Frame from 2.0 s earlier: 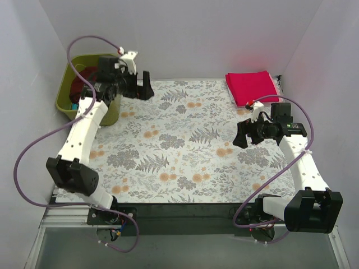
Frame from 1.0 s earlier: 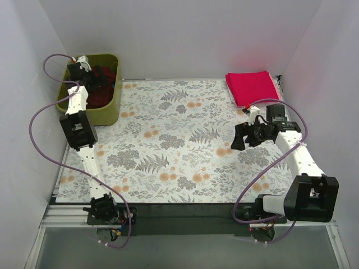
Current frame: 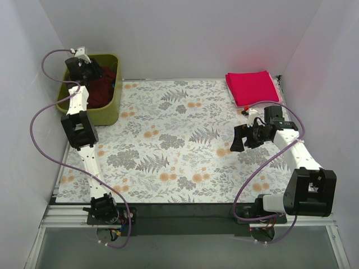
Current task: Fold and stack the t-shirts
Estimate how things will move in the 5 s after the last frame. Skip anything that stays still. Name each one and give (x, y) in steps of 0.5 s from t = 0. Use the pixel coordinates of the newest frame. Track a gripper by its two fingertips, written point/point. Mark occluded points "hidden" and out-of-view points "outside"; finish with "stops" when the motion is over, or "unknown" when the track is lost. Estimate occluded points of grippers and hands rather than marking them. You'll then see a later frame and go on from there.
maroon t-shirt: (93, 87) (93, 87) (93, 87) (94, 80) (96, 36) (138, 57) (181, 122) (183, 127) stops
robot's left gripper: (104, 70)/(106, 67) (105, 76)/(109, 69) (112, 81)/(113, 78) (105, 63)/(106, 63) outside outside (145, 92)/(151, 82) (147, 138)/(157, 130) (150, 151)/(161, 144) stops
robot's right gripper: (231, 148)/(245, 144) (231, 148)/(244, 143) (231, 148)/(244, 144) (231, 148)/(244, 144) (232, 145)/(246, 140) (232, 143)/(247, 138) (238, 142)/(252, 135) (221, 141)/(231, 132) (201, 129)/(210, 120) (183, 133)/(188, 126) (186, 136)/(190, 130)

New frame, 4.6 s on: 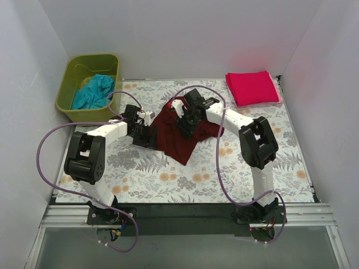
maroon t-shirt: (183, 127) (183, 127) (183, 127) (182, 124) (180, 121) (182, 121) (186, 120) (187, 115) (186, 94) (183, 75) (180, 81)
robot's left gripper: (152, 151)/(161, 145) (152, 149)/(161, 144) (155, 144)/(157, 143) (146, 133)/(146, 133) (138, 119)/(148, 114) (157, 150)/(167, 148) (162, 156)/(163, 156) (141, 87)/(141, 87) (118, 50)/(118, 50) (85, 24)/(85, 24) (59, 8)/(59, 8)
robot's right gripper: (183, 135)/(187, 129) (187, 135)/(190, 129) (192, 129)/(192, 129) (209, 106)/(209, 106) (229, 112)/(229, 112) (231, 113)/(231, 113) (235, 113)/(235, 113) (249, 87)/(249, 87) (273, 52)/(273, 52) (305, 34)/(305, 34) (325, 14)/(325, 14)

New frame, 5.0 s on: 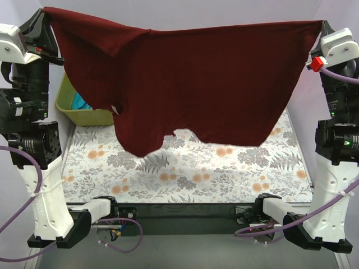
maroon t-shirt: (180, 79) (182, 90) (185, 53) (183, 71) (183, 93) (179, 121) (178, 133) (178, 134) (177, 139) (177, 141) (177, 142)
robot's left gripper: (54, 9)/(54, 9) (101, 19)/(101, 19) outside (125, 93)/(125, 93) (128, 111)/(128, 111) (130, 165)/(130, 165) (121, 181)/(130, 185) (131, 154)/(136, 153) (128, 171)/(133, 171) (123, 171)/(130, 171) (130, 164)/(136, 162)
robot's right gripper: (328, 16)/(328, 16) (287, 25)/(287, 25) outside (253, 77)/(253, 77) (251, 96)/(251, 96) (250, 138)/(250, 138) (252, 162)/(255, 149) (240, 143)/(242, 140) (242, 157)/(244, 155) stops

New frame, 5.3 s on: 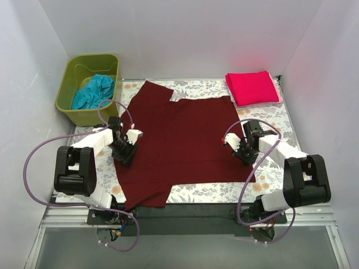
robot's left gripper: (129, 169)/(135, 168) (126, 174)/(133, 173) (139, 114)/(146, 111) (145, 102)/(151, 97) (146, 102)/(152, 97) (144, 104)/(153, 97) (144, 101)/(154, 95) (144, 95)/(153, 89) (145, 94)/(154, 89) (151, 92)/(151, 92) (148, 84)/(148, 84)
robot's right gripper: (245, 164)/(246, 162) (244, 176)/(246, 173) (233, 116)/(236, 114) (228, 101)/(232, 98) (228, 106)/(234, 103) (227, 105)/(235, 103) (229, 104)/(229, 104) stops

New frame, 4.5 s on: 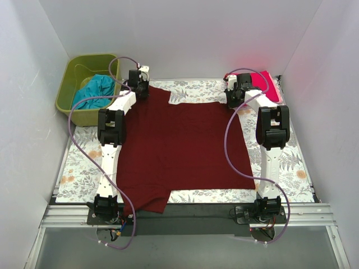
maroon t-shirt: (177, 149) (177, 147) (177, 148) (178, 153) (178, 159) (178, 161) stops
robot's left gripper: (151, 92)/(151, 92) (148, 83)/(148, 83) (145, 93)/(145, 93) (140, 106)/(140, 106) (138, 129)/(138, 129) (141, 147)/(141, 147) (141, 147)/(147, 148) (144, 139)/(153, 137) (148, 148)/(148, 148) (138, 172)/(142, 174) (148, 140)/(154, 139)
robot's right gripper: (228, 105)/(228, 105) (229, 103)/(229, 103) (235, 104)/(235, 104) (235, 113)/(235, 113) (236, 122)/(236, 122) (236, 127)/(236, 127) (238, 129)/(244, 123) (227, 130)/(232, 125) (233, 133)/(236, 130) (241, 139)/(242, 137) (241, 139)/(244, 133)

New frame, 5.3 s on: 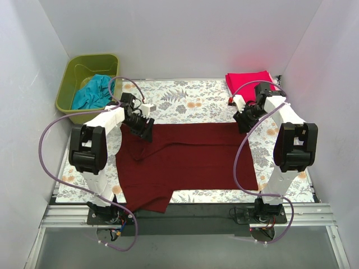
maroon t-shirt: (181, 160) (181, 160) (181, 160) (181, 160) (182, 153) (181, 147) stops
robot's left gripper: (149, 143)/(156, 140) (152, 150)/(153, 150) (149, 167)/(158, 168) (146, 144)/(153, 142) (140, 140)/(145, 138) (144, 124)/(152, 120) (136, 149)/(146, 148) (133, 178)/(141, 179) (131, 187)/(141, 190) (133, 190)/(141, 195) (135, 191)/(135, 191)
robot's right gripper: (240, 132)/(244, 126) (239, 133)/(243, 128) (239, 134)/(243, 129) (236, 126)/(239, 123) (236, 125)/(239, 123) (232, 115)/(240, 108) (240, 136)/(246, 126) (246, 171)/(249, 164) (250, 168)/(251, 165) stops

